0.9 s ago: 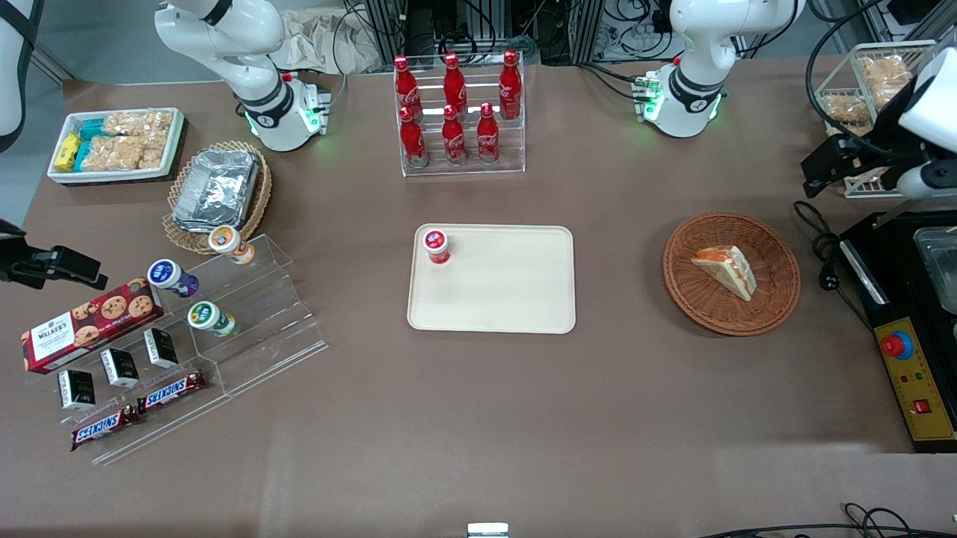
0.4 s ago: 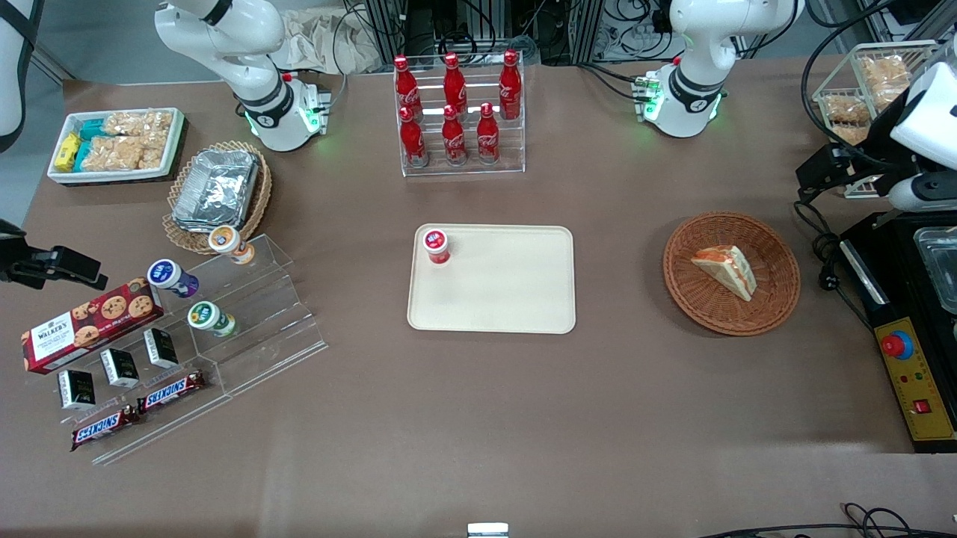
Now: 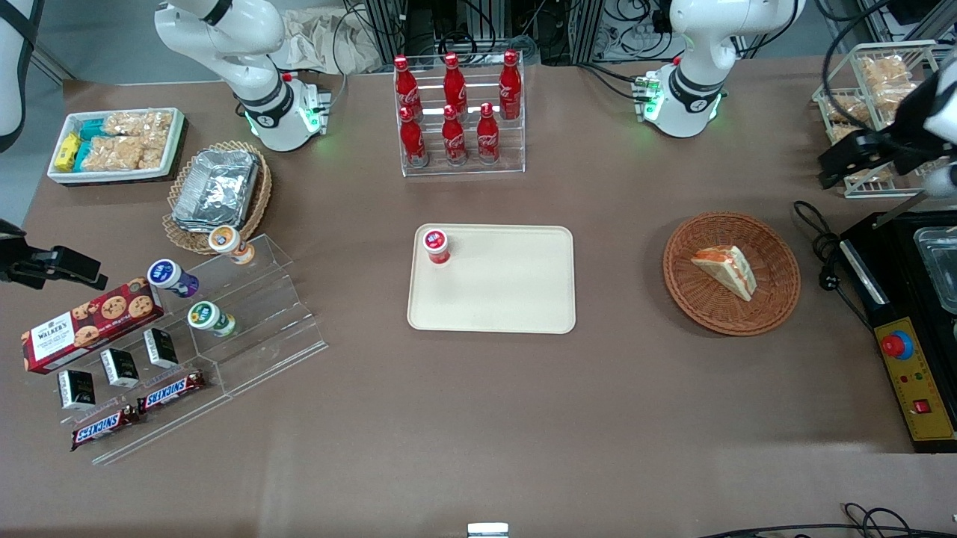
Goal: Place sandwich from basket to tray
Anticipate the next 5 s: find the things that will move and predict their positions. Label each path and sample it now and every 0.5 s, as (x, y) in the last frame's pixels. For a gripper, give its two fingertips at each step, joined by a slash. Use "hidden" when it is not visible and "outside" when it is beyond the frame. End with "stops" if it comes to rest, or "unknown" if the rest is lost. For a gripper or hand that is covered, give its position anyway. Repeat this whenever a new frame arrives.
triangular sandwich: (727, 271) (727, 271) (727, 271) (727, 271) (727, 271) (731, 268) (738, 262) (746, 257) (705, 255) (602, 257) (565, 262)
gripper: (825, 183)/(891, 171) (855, 167)/(909, 141) (819, 199)/(854, 165) (780, 230)/(803, 194) (739, 267)/(760, 232) (726, 274)/(748, 242) (720, 276)/(736, 253) (750, 267)/(760, 255) (698, 245)/(709, 238) (586, 242)/(597, 240) (560, 249)/(571, 249)

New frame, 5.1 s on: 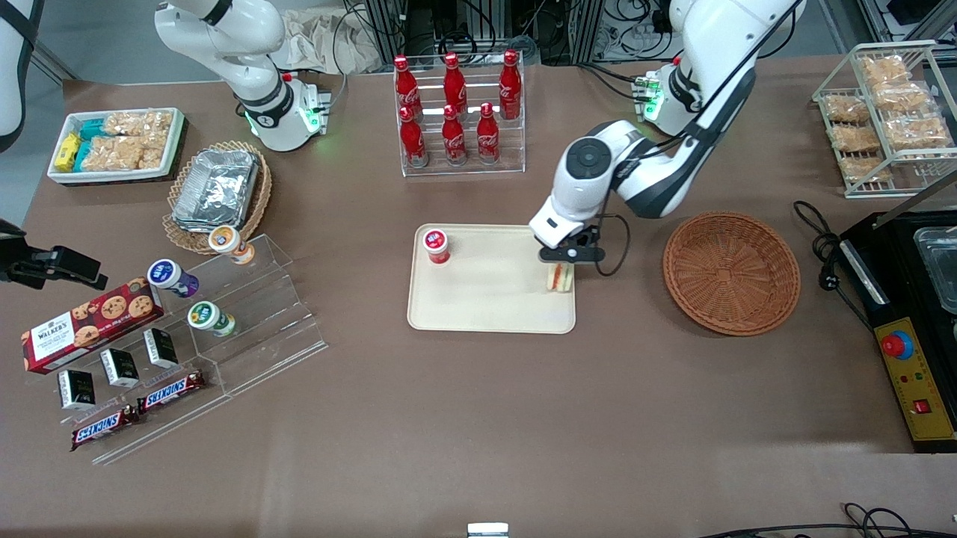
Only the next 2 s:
gripper: (556, 249)/(566, 249) (550, 253)/(561, 254) (549, 263)/(587, 260) (603, 253)/(655, 247) (736, 242)/(793, 239)

